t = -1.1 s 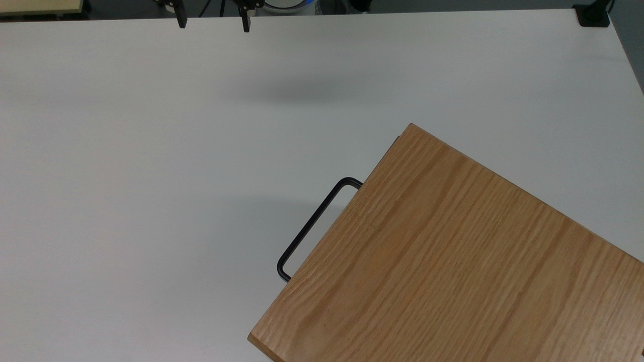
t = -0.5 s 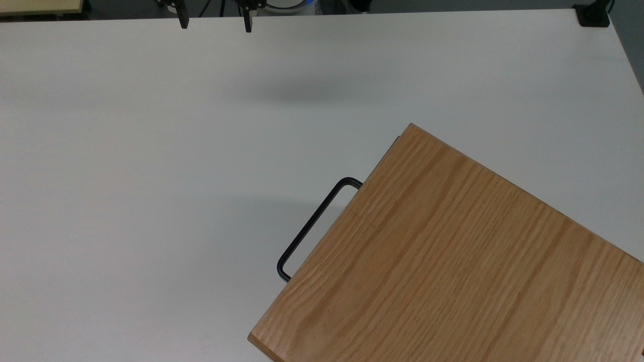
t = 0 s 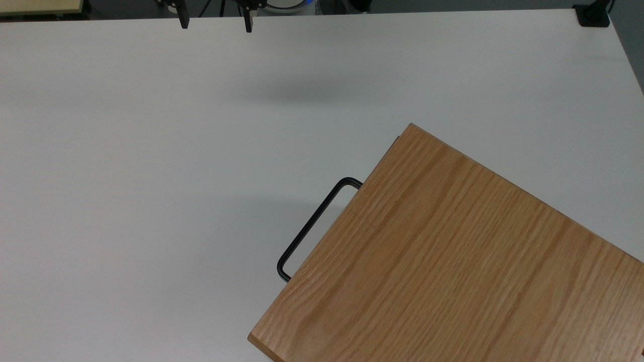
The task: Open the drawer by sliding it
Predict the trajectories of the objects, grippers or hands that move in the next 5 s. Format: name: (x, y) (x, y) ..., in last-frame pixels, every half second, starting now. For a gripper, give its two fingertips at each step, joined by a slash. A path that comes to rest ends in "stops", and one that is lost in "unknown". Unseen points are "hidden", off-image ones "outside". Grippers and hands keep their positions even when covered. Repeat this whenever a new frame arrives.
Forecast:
gripper: (189, 27)/(247, 30) (188, 28)/(246, 31) (185, 82)/(244, 77) (187, 135)/(224, 130) (242, 162)/(279, 162) (264, 198)/(285, 203) (287, 219)/(306, 226) (276, 219)/(294, 225) (294, 217)/(314, 222) (313, 226)/(320, 227) (312, 226)/(318, 228)

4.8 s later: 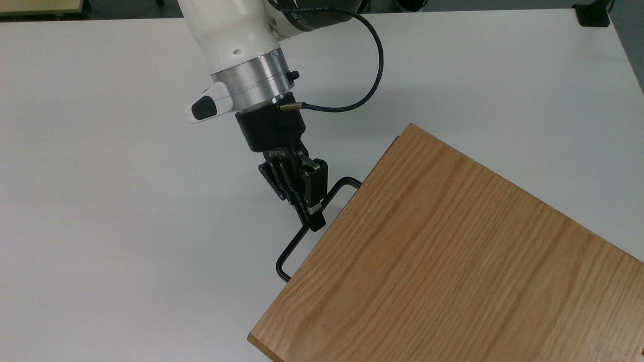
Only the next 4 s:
wooden drawer with black handle: (412, 296) (405, 291) (380, 274) (341, 247) (298, 218) (261, 193) (255, 187) stops
gripper: (313, 226)/(319, 228) (308, 225)/(315, 227) (285, 208)/(291, 210) (246, 182)/(252, 183) (213, 161)/(219, 162) (173, 134)/(179, 134) (154, 114)/(170, 112) (125, 69)/(171, 68) outside/(238, 13)

